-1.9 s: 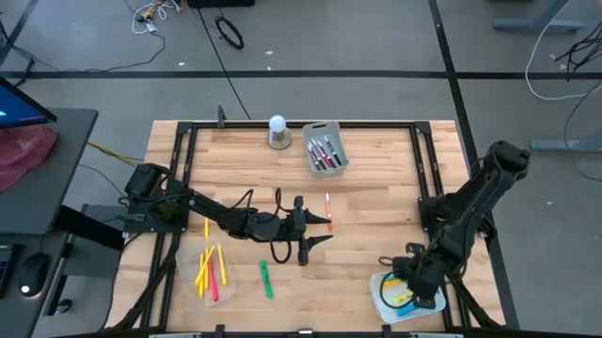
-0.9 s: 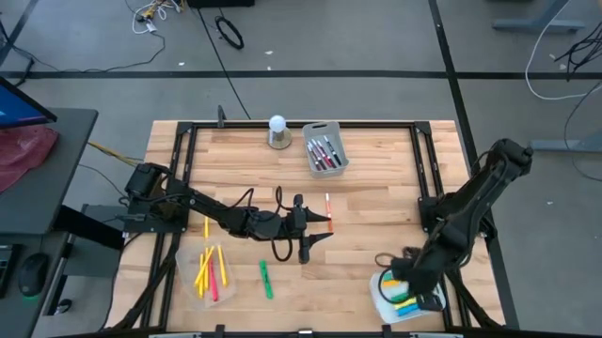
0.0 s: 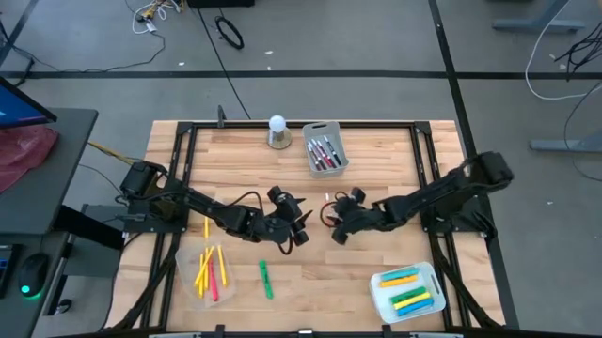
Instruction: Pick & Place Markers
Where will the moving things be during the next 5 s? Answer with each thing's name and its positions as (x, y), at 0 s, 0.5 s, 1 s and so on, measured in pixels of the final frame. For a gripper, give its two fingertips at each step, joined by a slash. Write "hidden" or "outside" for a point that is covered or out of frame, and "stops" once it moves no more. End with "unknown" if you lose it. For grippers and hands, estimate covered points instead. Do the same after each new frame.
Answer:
orange and white pen: (328, 212) (328, 212) (327, 190) (326, 168) (324, 150) stops
robot's left gripper: (306, 199)/(312, 210) (306, 199)/(312, 210) (306, 199)/(312, 210) (306, 199)/(313, 210) (307, 198)/(313, 209) (307, 198)/(313, 209) (307, 198)/(314, 209) (305, 227)/(309, 240) (268, 265)/(278, 273) (259, 269)/(271, 272) (264, 263)/(270, 265)
robot's right gripper: (328, 217)/(332, 208) (331, 218)/(336, 209) (335, 217)/(336, 216) (337, 204)/(338, 203) (322, 139)/(323, 138) (322, 144)/(324, 143) (321, 139)/(325, 137) (331, 177)/(334, 173) (340, 194)/(341, 190) stops

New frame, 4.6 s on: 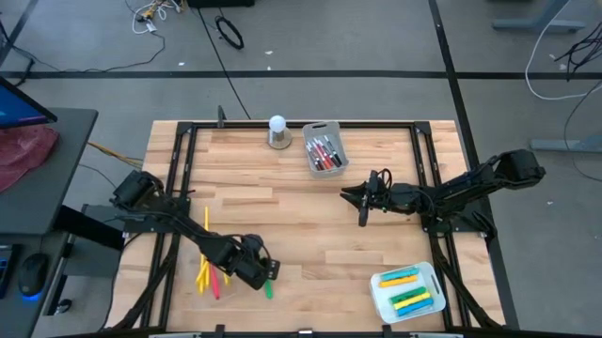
green marker: (266, 279) (264, 279) (261, 280) (265, 279) (276, 279) (290, 279) (303, 279) (316, 278) (328, 277) (333, 273) (332, 260)
clear plastic container: (209, 272) (212, 270) (215, 268) (215, 266) (216, 265) stops
red marker: (214, 280) (220, 277) (225, 274) (229, 272) (231, 272) (234, 270) stops
robot's left gripper: (260, 266)/(270, 269) (264, 263)/(270, 265) (260, 264)/(269, 267) (260, 262)/(272, 267) (265, 265)/(275, 269) (273, 264)/(282, 268) (271, 256)/(280, 262) (289, 231)/(297, 240) (291, 223)/(298, 231) stops
robot's right gripper: (340, 194)/(341, 190) (340, 195)/(341, 190) (340, 195)/(341, 190) (340, 195)/(341, 190) (340, 195)/(341, 190) (340, 195)/(341, 190) (340, 195)/(341, 191) (329, 244)/(325, 235) (336, 272)/(324, 265) (339, 265)/(329, 260) (333, 260)/(330, 258)

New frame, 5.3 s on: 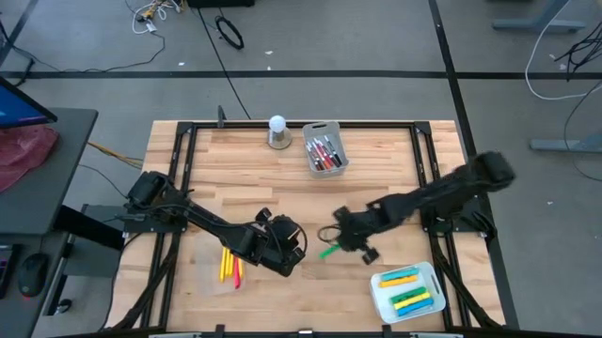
green marker: (336, 248) (417, 280) (406, 291) (400, 294) stops
robot's left gripper: (293, 222)/(300, 231) (295, 223)/(303, 231) (297, 224)/(304, 232) (297, 224)/(304, 232) (297, 224)/(304, 232) (297, 224)/(305, 232) (297, 224)/(305, 232) (294, 223)/(300, 232) (223, 205)/(230, 214) (210, 208)/(216, 217) (215, 219)/(219, 228)
robot's right gripper: (342, 245)/(340, 242) (427, 281)/(427, 278) (421, 290)/(420, 287) (410, 297)/(409, 293) (409, 293)/(409, 290) (405, 294)/(404, 287) (409, 295)/(408, 287) (364, 251)/(365, 244) (353, 235)/(354, 229) stops

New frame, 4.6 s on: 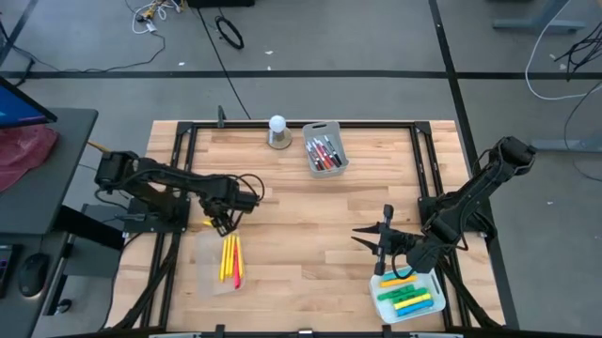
robot's left gripper: (210, 211)/(215, 220) (216, 219)/(219, 229) (224, 219)/(225, 229) (224, 220)/(224, 227) (223, 220)/(224, 226) (222, 217)/(222, 222) (206, 215)/(209, 220) (216, 216)/(223, 227) (218, 219)/(222, 227) (219, 220)/(221, 223) (221, 214)/(223, 218)

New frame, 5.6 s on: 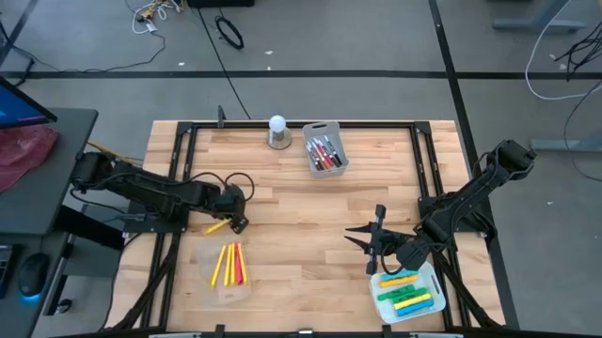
thin yellow marker: (222, 223) (222, 223) (230, 217) (235, 212) hidden (313, 274) (313, 274) (313, 274) (313, 272) (318, 272) (307, 290)
robot's left gripper: (234, 209)/(243, 218) (236, 211)/(241, 217) (240, 212)/(241, 213) (268, 193)/(269, 194) (263, 239)/(263, 239) (260, 228)/(261, 229) (279, 219)/(280, 220) (293, 220)/(297, 224) (302, 247)/(305, 254) (297, 251)/(301, 260) (311, 260)/(314, 271)
robot's right gripper: (345, 236)/(346, 230) (345, 236)/(346, 230) (345, 236)/(346, 230) (344, 236)/(346, 230) (344, 236)/(346, 230) (341, 257)/(339, 250) (317, 278)/(312, 264) (322, 277)/(317, 266) (324, 265)/(324, 264) (323, 266)/(323, 265) (338, 282)/(338, 282)

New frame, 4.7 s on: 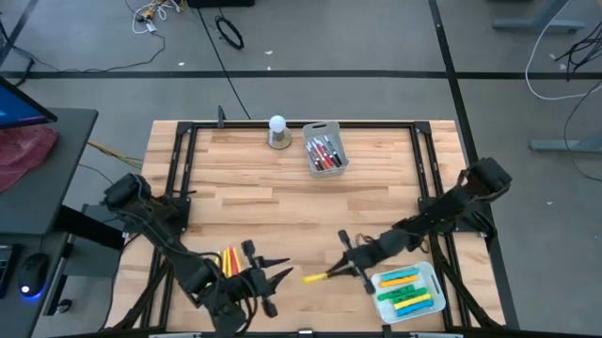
thin yellow marker: (322, 276) (297, 300) (277, 319) (277, 319) (277, 319) (277, 319) (277, 318) (279, 317) (280, 315) (290, 295) (281, 273)
robot's left gripper: (291, 257)/(294, 266) (319, 253)/(323, 270) (301, 286)/(301, 304) (282, 322)/outside (274, 316)/(273, 329) (272, 310)/(271, 322) (276, 312)/(275, 323) (273, 315)/(272, 325) (273, 316)/(273, 319) (292, 300)/(293, 303) (249, 286)/(250, 286)

